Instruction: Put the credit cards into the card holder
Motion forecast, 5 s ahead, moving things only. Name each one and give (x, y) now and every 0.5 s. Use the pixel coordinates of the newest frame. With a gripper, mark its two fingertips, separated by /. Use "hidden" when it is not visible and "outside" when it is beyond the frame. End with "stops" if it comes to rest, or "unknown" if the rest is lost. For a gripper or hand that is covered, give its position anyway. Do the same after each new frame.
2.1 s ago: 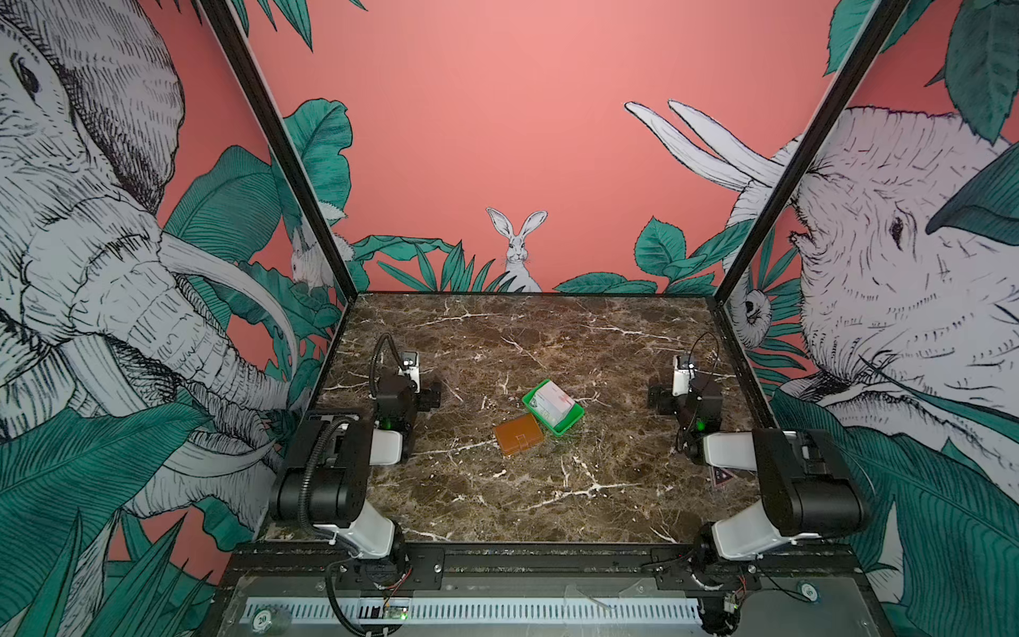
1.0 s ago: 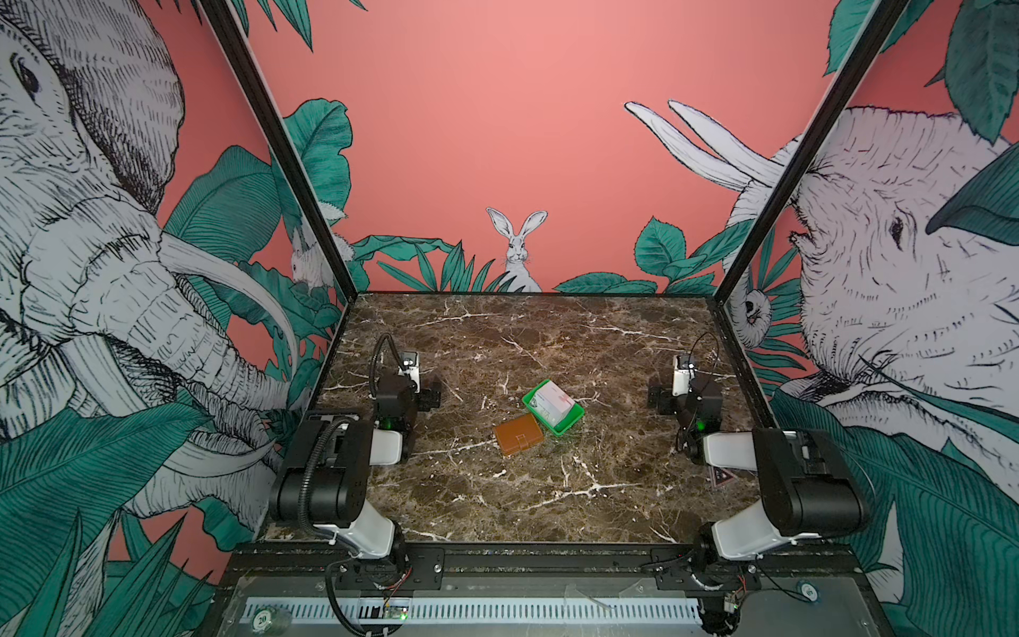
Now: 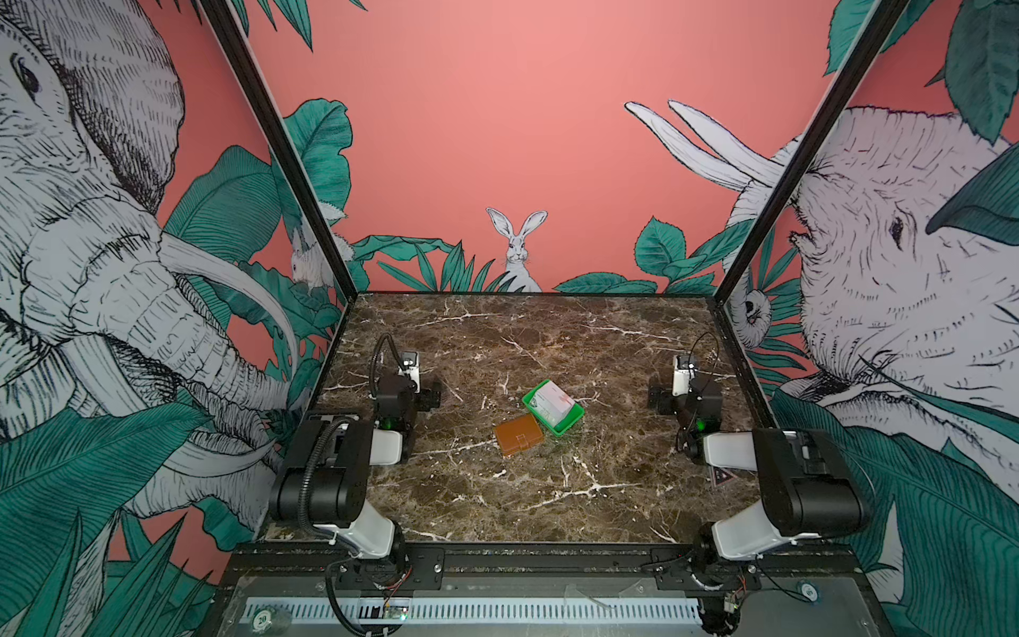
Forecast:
robot's left gripper: (396, 374)/(433, 377) (396, 374)/(433, 377) (395, 373)/(432, 376) (386, 369)/(426, 370) (395, 371)/(434, 366) (420, 380)/(457, 377) (443, 404)/(477, 402) (462, 422)/(492, 417) (483, 434)/(514, 432) (501, 425)/(528, 420) (521, 413)/(546, 409)
robot's right gripper: (650, 381)/(687, 379) (650, 381)/(688, 380) (654, 380)/(693, 379) (668, 367)/(709, 371) (673, 358)/(713, 368) (657, 375)/(694, 385) (642, 385)/(676, 396) (615, 407)/(650, 411) (589, 431)/(625, 424) (574, 428)/(609, 420) (561, 420)/(594, 415)

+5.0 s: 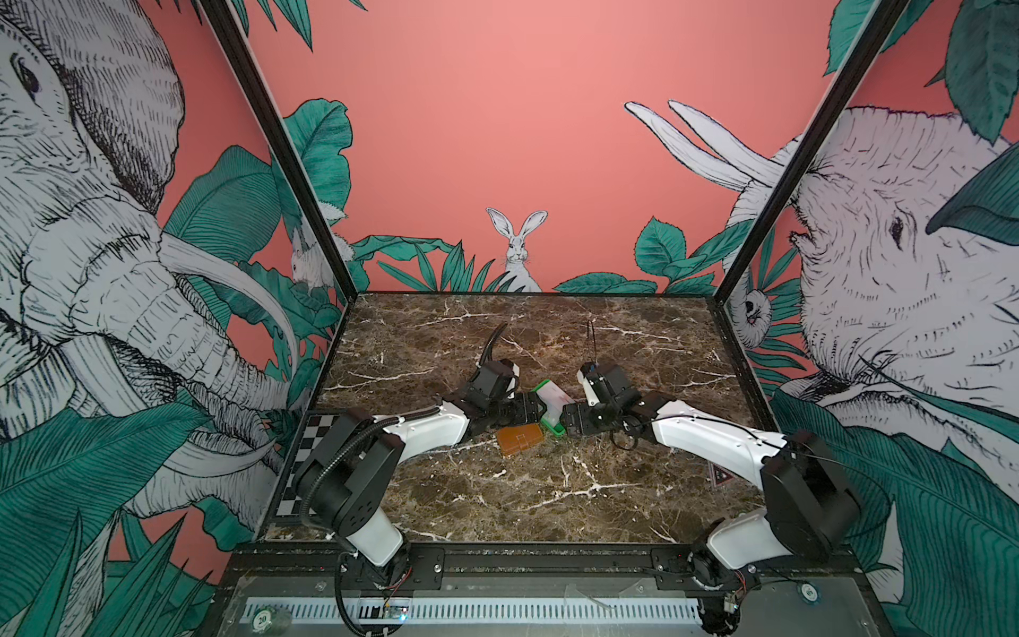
robot's left gripper: (521, 413)/(546, 409) (536, 407)/(559, 402) (522, 408)/(547, 406) (498, 418)/(527, 420) (491, 428)/(515, 434) (496, 421)/(520, 429) (507, 430)/(529, 438) (511, 454)/(532, 461) (511, 449)/(531, 450) stops
robot's right gripper: (561, 420)/(594, 415) (571, 425)/(605, 421) (570, 436)/(602, 432) (573, 446)/(605, 442) (573, 459)/(605, 453) (572, 459)/(605, 453) (572, 459)/(604, 453) (577, 464)/(604, 463) (564, 462)/(582, 464) (544, 452)/(556, 455) (536, 451)/(544, 453)

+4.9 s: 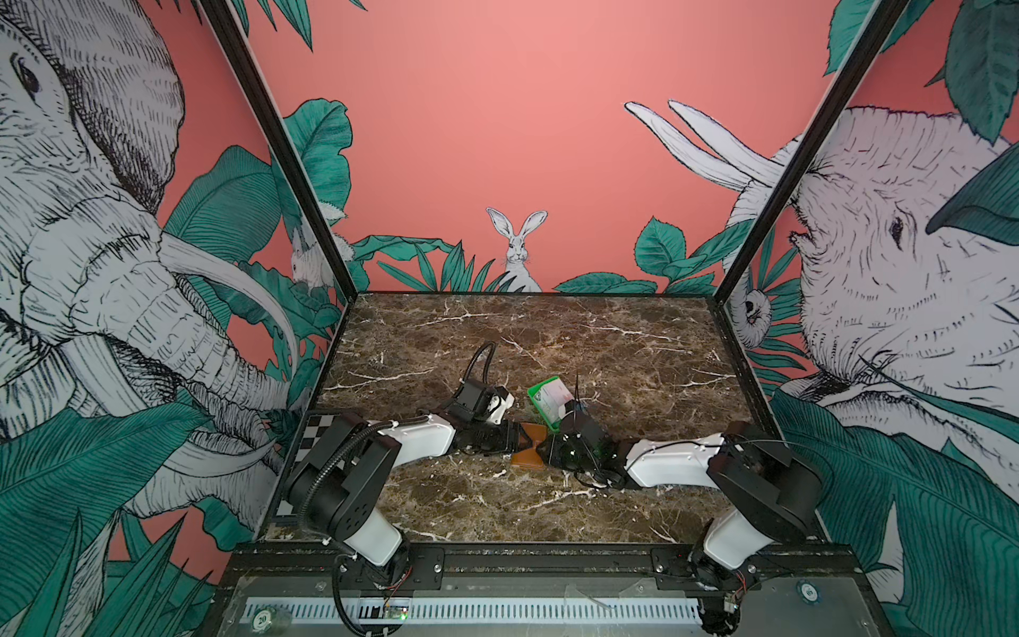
brown leather card holder: (530, 444) (532, 443) (533, 441) (507, 448) (481, 454) (481, 462) stops
robot's left gripper: (516, 447)/(532, 445) (520, 448)/(534, 445) (525, 447)/(530, 445) (516, 448)/(519, 448) (485, 453)/(488, 454) (473, 460)/(476, 462) (483, 462)/(490, 465) (489, 456)/(508, 463) (485, 437)/(505, 438) (480, 439)/(500, 438) (459, 466)/(482, 464)
robot's right gripper: (535, 451)/(545, 453) (538, 451)/(543, 452) (538, 451)/(543, 453) (540, 457)/(549, 458) (558, 457)/(569, 457) (560, 459)/(593, 455) (569, 460)/(604, 456) (567, 462)/(599, 456) (533, 480)/(563, 469) (517, 476)/(547, 469) (533, 466)/(563, 458)

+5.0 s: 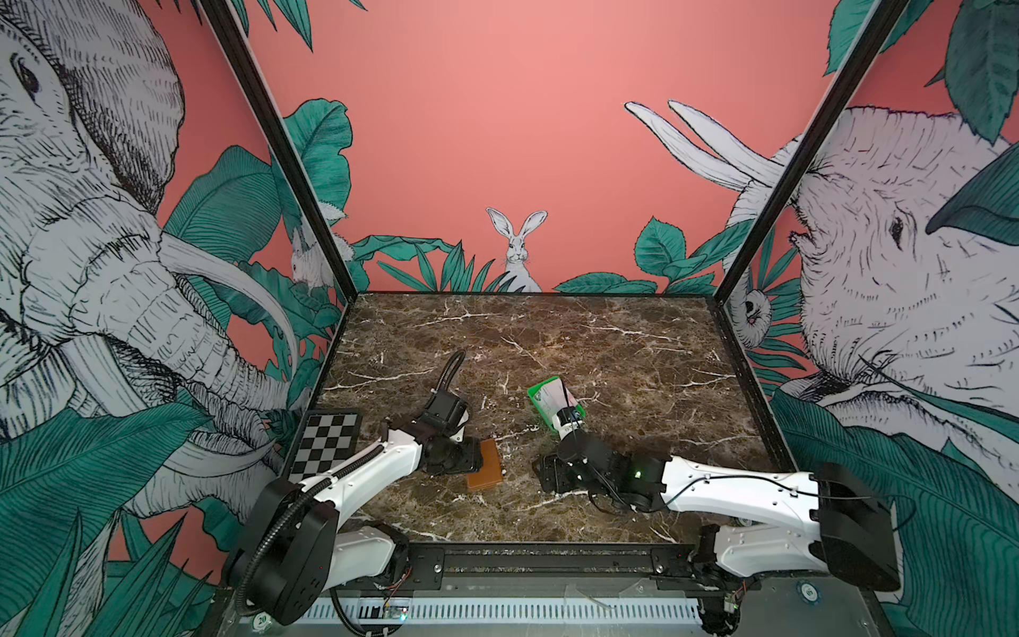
brown leather card holder: (481, 463) (481, 465) (492, 462) (499, 458) (498, 456) (499, 457) (502, 462) stops
robot's left gripper: (459, 466)/(482, 464) (465, 476)/(489, 471) (484, 483)/(508, 481) (508, 466)/(531, 466) (490, 441)/(514, 442) (488, 438)/(512, 440) (483, 468)/(507, 467) (490, 481)/(512, 477) (488, 477)/(508, 472) stops
robot's right gripper: (533, 466)/(563, 458) (543, 463)/(574, 455) (546, 458)/(578, 450) (553, 457)/(584, 450) (547, 461)/(578, 453) (545, 464)/(576, 455) (540, 466)/(567, 459) (534, 477)/(551, 473) (526, 474)/(540, 471) (515, 473)/(527, 471) (515, 473)/(525, 471)

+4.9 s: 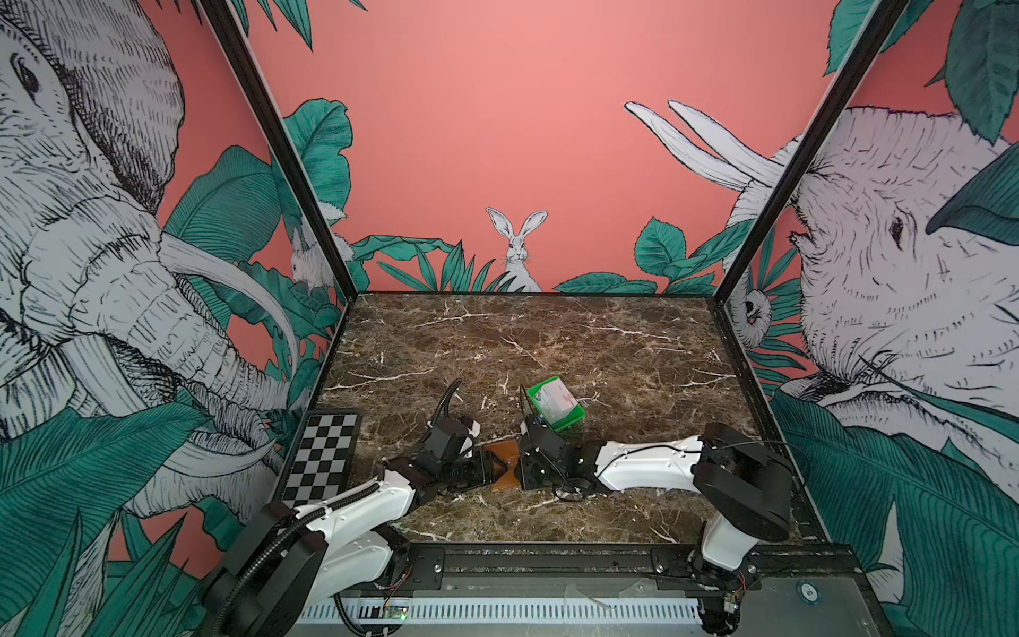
brown leather card holder: (505, 463) (505, 463) (505, 463) (506, 463) (508, 463) (509, 462) (511, 462) (519, 463) stops
robot's left gripper: (490, 474)/(506, 469) (485, 473)/(501, 467) (486, 473)/(502, 467) (490, 473)/(504, 466) (495, 471)/(507, 465) (502, 471)/(510, 467) (506, 469)/(508, 468) (514, 469)/(516, 468) stops

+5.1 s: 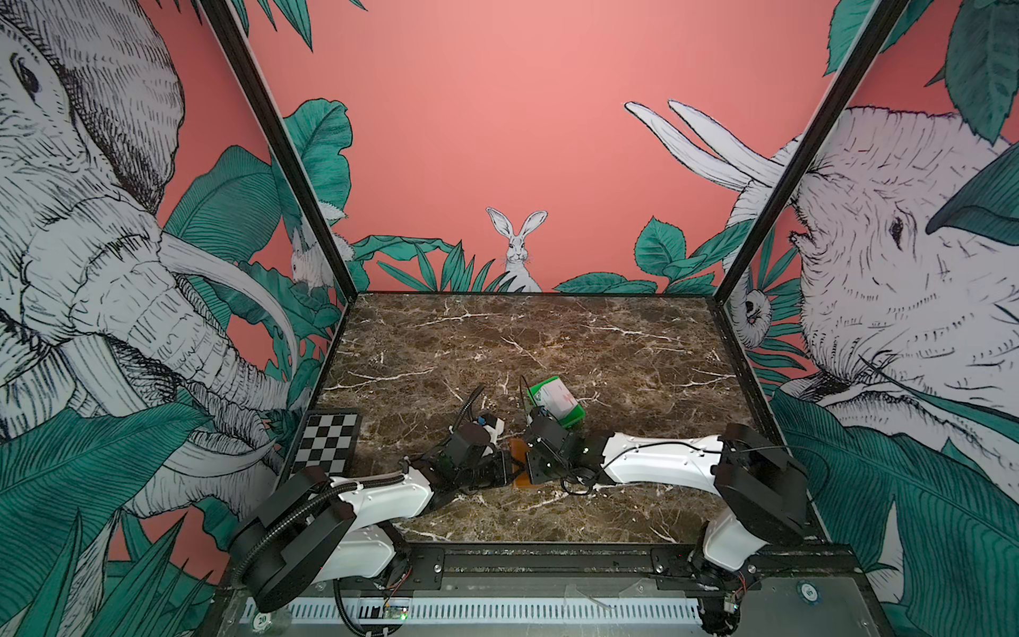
brown leather card holder: (525, 462) (527, 460) (530, 462) (529, 463) (532, 463) (543, 462) (546, 462) (546, 462) (546, 462) (541, 462) (537, 463)
robot's left gripper: (522, 469)/(524, 469) (525, 467)/(527, 467) (526, 465)/(528, 464) (521, 468)/(523, 468) (515, 473)/(525, 471) (507, 468)/(529, 464) (511, 471)/(536, 466) (525, 462)/(549, 457) (527, 464)/(543, 460) (524, 464)/(529, 463) (513, 471)/(521, 469)
robot's right gripper: (529, 465)/(536, 463) (533, 461)/(535, 461) (539, 460)/(540, 459) (550, 459)/(551, 459) (552, 454)/(553, 454) (563, 454)/(564, 454) (562, 455)/(563, 455) (560, 455)/(561, 454) (559, 453)/(560, 452) (567, 459)/(575, 457) (566, 462)/(585, 456)

